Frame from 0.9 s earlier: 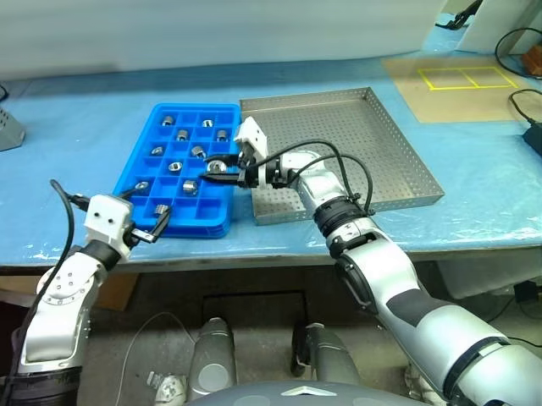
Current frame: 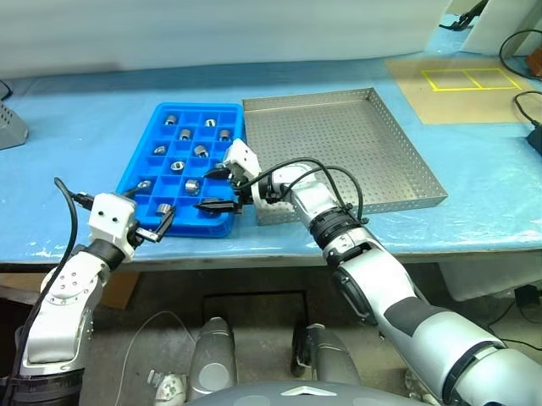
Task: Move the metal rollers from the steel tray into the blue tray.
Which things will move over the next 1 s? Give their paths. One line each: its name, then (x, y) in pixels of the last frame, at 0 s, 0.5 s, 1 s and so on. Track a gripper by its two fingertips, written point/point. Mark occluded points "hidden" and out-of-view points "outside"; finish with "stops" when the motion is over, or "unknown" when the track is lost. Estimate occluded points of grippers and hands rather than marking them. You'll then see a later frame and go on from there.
left gripper: (142, 188)/(175, 206) (196, 170)/(226, 188) (232, 151)/(257, 173)
right gripper: (203, 176)/(193, 206) (257, 137)/(237, 158) (308, 147)/(283, 163)

